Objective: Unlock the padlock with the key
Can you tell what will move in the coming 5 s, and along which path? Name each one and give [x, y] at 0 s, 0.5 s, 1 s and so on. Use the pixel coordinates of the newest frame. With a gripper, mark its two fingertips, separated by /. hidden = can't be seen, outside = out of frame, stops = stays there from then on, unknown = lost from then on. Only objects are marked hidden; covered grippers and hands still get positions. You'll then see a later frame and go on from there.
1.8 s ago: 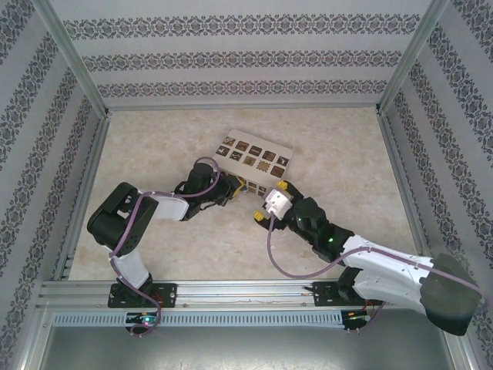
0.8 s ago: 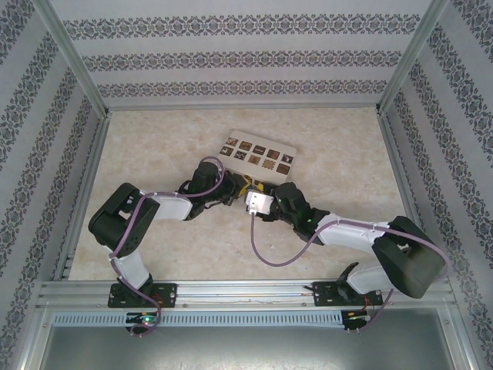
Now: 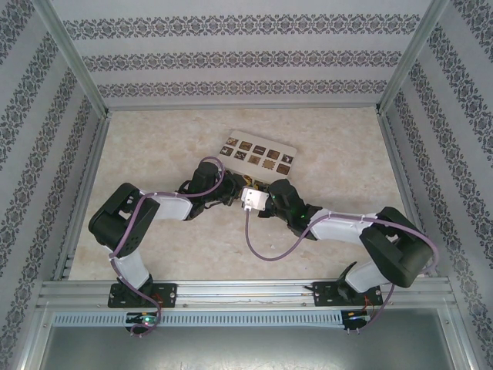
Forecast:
small blue padlock: hidden hidden hidden hidden [253, 191] [254, 192] [257, 192] [263, 194] [265, 196] [259, 198] [256, 197]
small silver key: hidden hidden hidden hidden hidden hidden hidden [267, 200] [268, 203] [256, 207] [250, 204]
robot's left gripper: [248, 185]/[248, 184] [248, 185]/[248, 184] [247, 184]/[248, 184] [247, 184]/[247, 183] [249, 185]/[250, 184] [252, 189]/[252, 188] [251, 195]/[255, 188] [240, 187]/[247, 180] [223, 175]/[234, 170] [204, 169]/[219, 164] [197, 160]/[213, 154]
robot's right gripper: [252, 195]/[254, 189] [252, 194]/[254, 189] [252, 192]/[253, 190] [252, 191]/[252, 190] [253, 192]/[253, 192] [255, 196]/[255, 196] [256, 196]/[256, 196] [267, 201]/[267, 201] [267, 203]/[268, 203] [269, 204]/[275, 204] [268, 194]/[287, 193]

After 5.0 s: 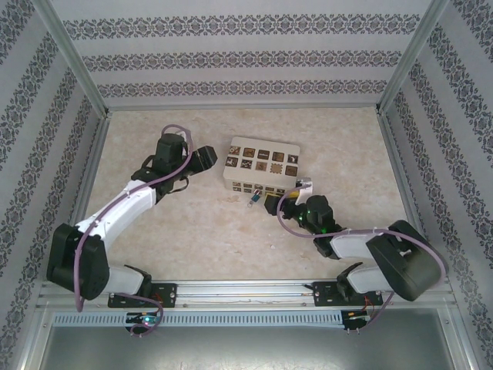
beige box with picture squares: [262, 166] [262, 166] [258, 166] [253, 166] [249, 166] stops
robot's left gripper: [197, 160]/[213, 154] [214, 156]/[228, 150] [225, 166]/[235, 160] [223, 174]/[232, 169] [220, 184]/[229, 179] [216, 184]/[225, 179] [217, 164]/[224, 161] [240, 164]/[246, 162] [241, 172]/[247, 171] stops
robot's right gripper: [268, 194]/[287, 193] [265, 199]/[281, 198] [264, 198]/[281, 200] [265, 188]/[282, 190] [263, 175]/[280, 176] [270, 176]/[285, 177] [272, 184]/[283, 185] [263, 190]/[272, 193] [257, 185]/[266, 188] [254, 184]/[263, 187] [252, 185]/[259, 186]

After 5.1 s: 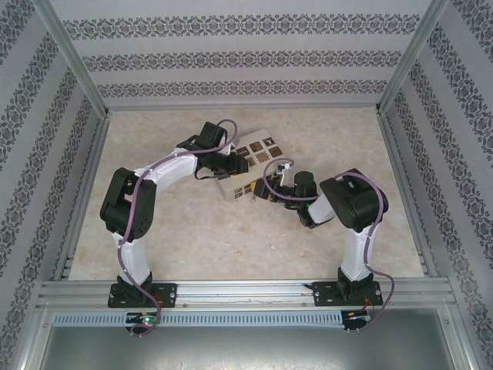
small blue padlock: [255, 192] [256, 192] [256, 192] [257, 192] [257, 192] [258, 190] [259, 188] [263, 186] [268, 185] [270, 188] [268, 195]
small silver key: [253, 200] [253, 200] [253, 199] [252, 198] [251, 197] [252, 196] [254, 193] [258, 191] [263, 190] [266, 193] [265, 201]
robot's left gripper: [242, 173]/[248, 171] [243, 173]/[248, 172] [243, 173]/[248, 172] [243, 173]/[248, 172] [243, 174]/[249, 172] [244, 174]/[249, 172] [244, 174]/[249, 172] [243, 174]/[249, 172] [241, 175]/[247, 173] [221, 167]/[230, 165] [182, 162]/[201, 162]
robot's right gripper: [252, 185]/[258, 186] [254, 185]/[259, 186] [256, 187]/[258, 187] [259, 187]/[259, 187] [261, 187]/[261, 187] [262, 185]/[262, 185] [264, 182]/[264, 182] [268, 180]/[268, 180] [274, 180]/[274, 180] [277, 180]/[278, 180] [274, 185]/[274, 185]

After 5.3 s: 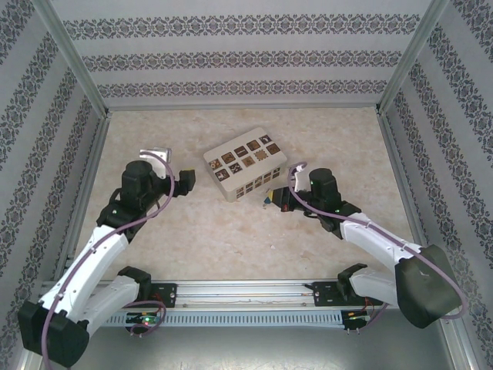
small blue padlock: [267, 200] [257, 210] [245, 221] [234, 230] [233, 233] stops
small silver key: [265, 206] [256, 217] [245, 228] [235, 237] [233, 241] stops
robot's left gripper: [162, 165]/[190, 170] [152, 179]/[181, 186] stops
robot's right gripper: [270, 194]/[270, 194] [261, 210]/[261, 210] [244, 215]/[245, 215] [233, 225]/[234, 225] [231, 229]/[231, 228] [232, 230]/[232, 230] [232, 230]/[237, 230] [233, 220]/[242, 218] [240, 211]/[260, 208] [266, 181]/[288, 180] [313, 166]/[340, 168]

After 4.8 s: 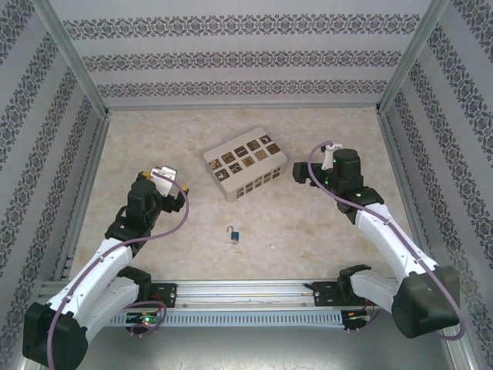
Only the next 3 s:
robot's left gripper: [153, 175]/[181, 186] [147, 178]/[176, 183] [134, 183]/[163, 182] [128, 188]/[157, 184] [129, 186]/[156, 183] [141, 174]/[168, 173] [144, 171]/[170, 171]
robot's right gripper: [297, 165]/[323, 166] [323, 174]/[350, 176] [318, 171]/[344, 172] [315, 173]/[341, 172] [318, 166]/[344, 166] stops

